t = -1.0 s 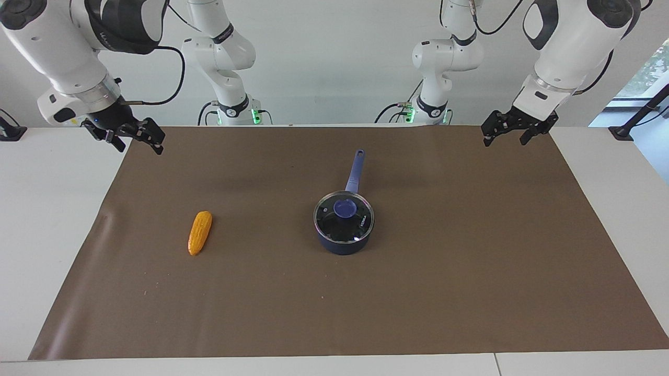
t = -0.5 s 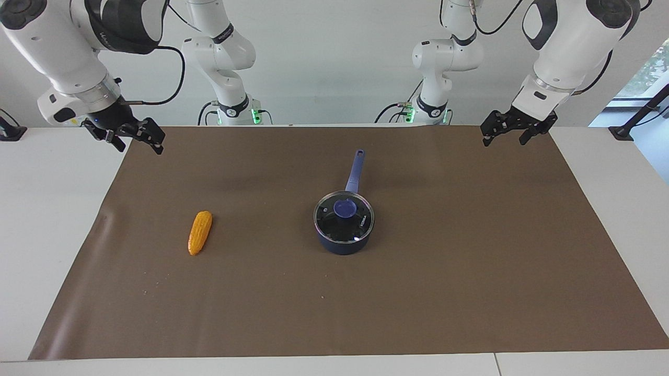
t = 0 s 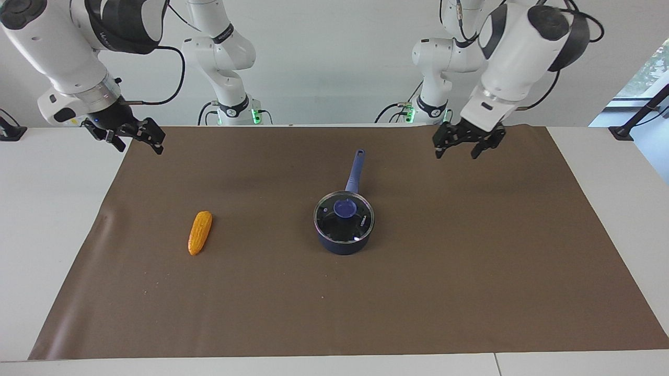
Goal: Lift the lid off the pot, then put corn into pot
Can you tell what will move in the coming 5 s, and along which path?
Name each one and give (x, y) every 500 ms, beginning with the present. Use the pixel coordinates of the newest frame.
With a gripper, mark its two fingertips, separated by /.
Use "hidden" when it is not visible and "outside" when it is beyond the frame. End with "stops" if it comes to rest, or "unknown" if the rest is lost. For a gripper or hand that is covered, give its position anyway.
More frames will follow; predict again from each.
glass lid with blue knob: (344, 216) (344, 216) (344, 216) (344, 216) (344, 216) (344, 216) (344, 216) (344, 216) (344, 214) (373, 203) (479, 206)
yellow corn cob: (200, 232) (200, 232) (200, 232) (200, 232) (200, 232) (200, 232) (200, 232) (198, 232) (198, 229) (211, 219) (266, 211)
robot's left gripper: (439, 156)/(472, 157) (346, 200)/(377, 200) (329, 205)/(361, 206) (330, 207)/(361, 209) (329, 208)/(360, 209) (329, 210)/(360, 210) (331, 211)/(357, 211) (333, 211)/(355, 212) (333, 210)/(355, 210) (357, 194)/(380, 193) (474, 202)/(497, 199)
robot's right gripper: (124, 149)/(159, 152) (124, 149)/(159, 152) (124, 149)/(159, 152) (132, 152)/(167, 154) (168, 209)/(200, 208) (187, 222)/(217, 221) (187, 229)/(210, 228) (194, 230)/(207, 230) (193, 226)/(206, 225) (201, 215)/(215, 214) (260, 204)/(274, 203)

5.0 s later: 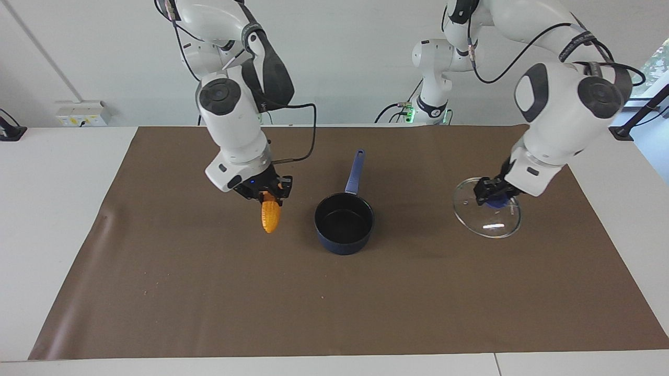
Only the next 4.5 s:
glass lid with blue knob: (487, 207) (509, 219) (502, 221) stops
yellow corn cob: (270, 211) (338, 213) (341, 217) (340, 221) stops
robot's left gripper: (482, 203)/(504, 200) (504, 217)/(523, 214) (498, 218)/(516, 216) (497, 219)/(516, 218) (496, 219)/(515, 219) (496, 218)/(524, 218) (501, 187)/(535, 187) (491, 146)/(524, 146) stops
robot's right gripper: (265, 204)/(280, 204) (331, 208)/(344, 208) (336, 212)/(349, 212) (331, 214)/(351, 214) (304, 218)/(335, 220) (185, 179)/(224, 181) (158, 157)/(195, 158) (144, 147)/(183, 146) (131, 147)/(170, 147) (129, 146)/(167, 147)

